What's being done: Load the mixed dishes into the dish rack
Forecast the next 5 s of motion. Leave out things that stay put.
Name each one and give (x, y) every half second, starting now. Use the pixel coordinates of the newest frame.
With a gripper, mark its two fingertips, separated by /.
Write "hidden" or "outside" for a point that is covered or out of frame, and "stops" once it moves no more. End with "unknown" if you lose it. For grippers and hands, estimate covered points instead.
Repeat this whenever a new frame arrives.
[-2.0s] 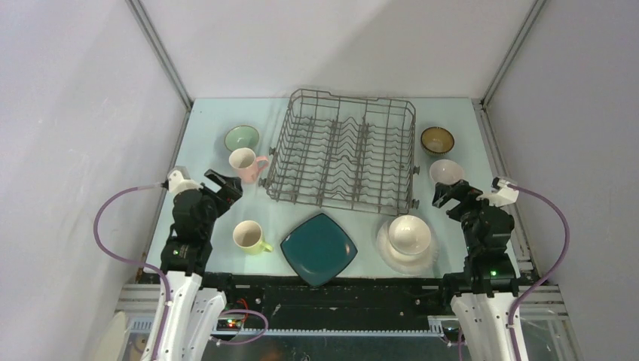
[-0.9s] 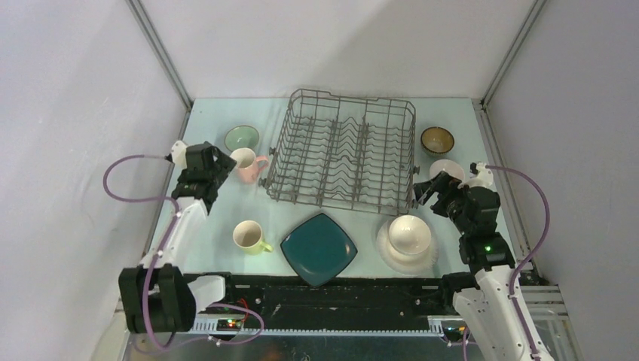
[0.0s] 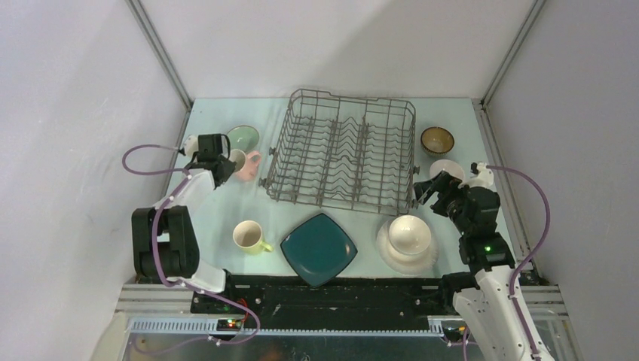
pink mug: (243, 165) (231, 165) (241, 161) (281, 145) (315, 156) (324, 156) (329, 153) (334, 150) (354, 137) (385, 117) (394, 122)
robot's left gripper: (228, 171)/(228, 170) (215, 171)/(215, 171) (229, 165)/(229, 165) (268, 142)/(268, 142) (302, 143)/(302, 143) (311, 143)/(311, 143) (313, 139)/(313, 139) (316, 137)/(316, 137) (297, 131)/(307, 147) (255, 136)/(275, 135) (244, 173)/(269, 163)
robot's right gripper: (415, 184)/(437, 193) (413, 184)/(436, 193) (400, 182)/(420, 189) (375, 180)/(391, 183) (365, 187)/(378, 187) (347, 185)/(353, 183) (327, 178)/(326, 177) (322, 173)/(321, 173) (344, 154)/(344, 154) (384, 129)/(387, 129) (391, 135)/(394, 135)

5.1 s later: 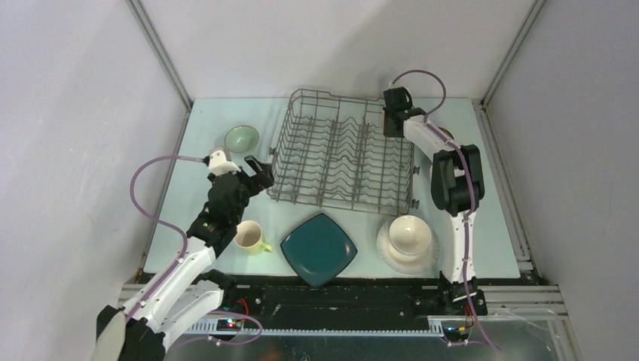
pale green bowl: (242, 140) (242, 140) (242, 140) (242, 140) (242, 140) (242, 140) (240, 142) (240, 143) (256, 132) (287, 127) (304, 127)
robot's left gripper: (244, 175)/(269, 164) (244, 181)/(266, 168) (245, 182)/(267, 169) (222, 169)/(241, 149) (215, 166)/(228, 146) (227, 160)/(236, 144) (236, 154)/(236, 154) (230, 154)/(230, 154) (260, 140)/(260, 140) (292, 135)/(292, 135) (308, 132)/(308, 132)
robot's right gripper: (392, 133)/(394, 133) (394, 139)/(396, 139) (378, 138)/(402, 139) (376, 119)/(403, 120) (370, 117)/(399, 117) (367, 123)/(394, 123) (367, 120)/(394, 120) (366, 122)/(392, 121) (356, 124)/(380, 121) (326, 135)/(341, 125) (317, 138)/(330, 129)

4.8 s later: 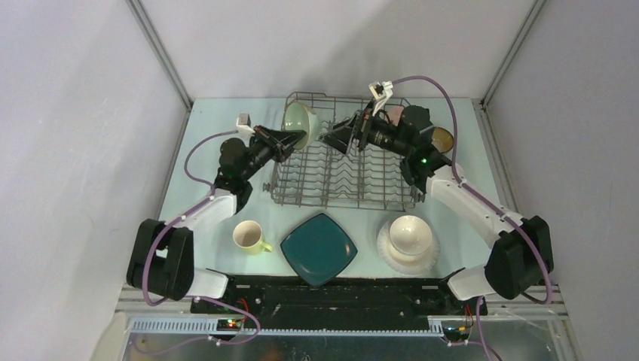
pale green bowl: (301, 127) (311, 127) (314, 128) (313, 131) (343, 129) (377, 131) (389, 152) (390, 163) (389, 169) stops
robot's left gripper: (305, 133)/(305, 132) (315, 135)/(315, 135) (318, 136)/(317, 136) (313, 139)/(313, 137) (304, 144)/(311, 133) (281, 150)/(298, 141) (271, 161)/(291, 153) (266, 169)/(286, 161) (266, 170)/(287, 163) (278, 175)/(299, 172) (278, 175)/(298, 173)
robot's right gripper: (319, 137)/(332, 127) (316, 137)/(329, 128) (315, 135)/(328, 128) (316, 136)/(327, 131) (339, 131)/(353, 130) (371, 140)/(393, 135) (380, 156)/(399, 146) (380, 166)/(397, 154) (372, 166)/(396, 153) (371, 181)/(398, 172) (385, 237)/(405, 231)

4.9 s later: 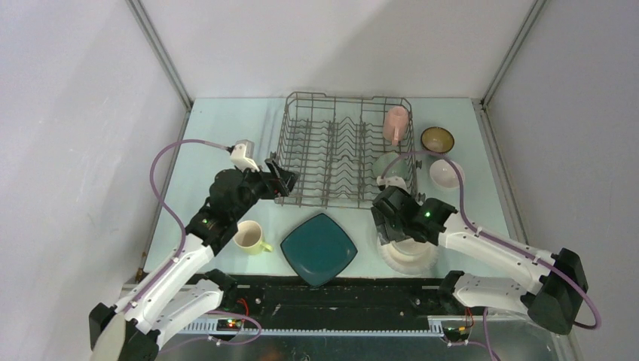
white bowl: (409, 236) (409, 236) (415, 218) (370, 175) (340, 149) (332, 145) (329, 147) (331, 147) (326, 147) (316, 130) hidden
robot's left gripper: (278, 174)/(298, 173) (280, 176)/(300, 175) (289, 178)/(311, 179) (307, 171)/(327, 184) (312, 156)/(333, 179) (307, 148)/(331, 171) (309, 145)/(334, 170) (315, 148)/(333, 168) (314, 151)/(332, 168) (308, 129)/(325, 145) (300, 111)/(310, 129)
robot's right gripper: (384, 235)/(405, 228) (390, 241)/(391, 241) (394, 216)/(394, 216) (361, 162)/(361, 162) (337, 143)/(337, 143) (331, 142)/(331, 142) (328, 143)/(328, 143) (328, 141)/(329, 142) (336, 140)/(345, 146) (373, 146)/(388, 159) (391, 152)/(409, 165)

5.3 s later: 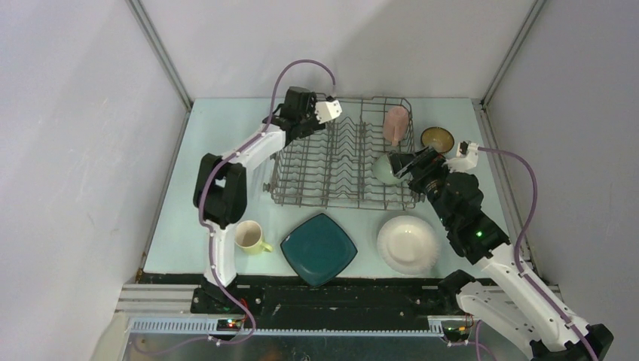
teal square plate: (318, 249) (318, 249) (318, 249) (318, 249) (318, 249) (318, 249) (318, 250) (319, 250) (326, 250) (339, 231) (357, 175)
robot's left gripper: (301, 106)/(308, 124) (306, 113)/(311, 131) (300, 119)/(306, 142) (299, 113)/(311, 137) (288, 126)/(317, 132) (288, 197)/(311, 202) (294, 223)/(311, 226) (300, 226)/(310, 227) (302, 222)/(317, 225) (293, 206)/(308, 208) (272, 196)/(293, 196)
robot's right gripper: (391, 153)/(410, 164) (396, 152)/(416, 164) (396, 156)/(417, 168) (397, 161)/(420, 171) (378, 185)/(401, 188) (353, 235)/(371, 233) (344, 246)/(356, 248) (341, 248)/(341, 248) (353, 242)/(353, 242) (361, 224)/(361, 224) (384, 168)/(384, 168)

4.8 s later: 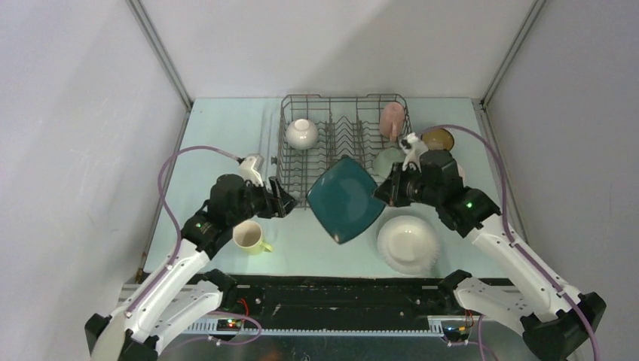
teal square plate: (346, 198) (369, 147) (358, 131) (347, 116) (342, 125) stops
robot's left gripper: (281, 199)/(298, 200) (256, 195)/(282, 192) (239, 199)/(266, 192) (235, 200)/(263, 192) (235, 201)/(263, 193) (239, 201)/(267, 194) (241, 202)/(268, 195) (252, 201)/(278, 197) (284, 206)/(307, 205) (312, 214)/(334, 214) (332, 226)/(352, 228)
robot's right gripper: (373, 193)/(373, 193) (391, 146)/(391, 146) (378, 102)/(378, 102) (363, 106)/(363, 106) (355, 116)/(355, 116) (350, 112)/(365, 116) (350, 110)/(375, 117) (369, 121)/(399, 125) (397, 188)/(425, 191) (391, 236)/(410, 237) (392, 249)/(406, 249)

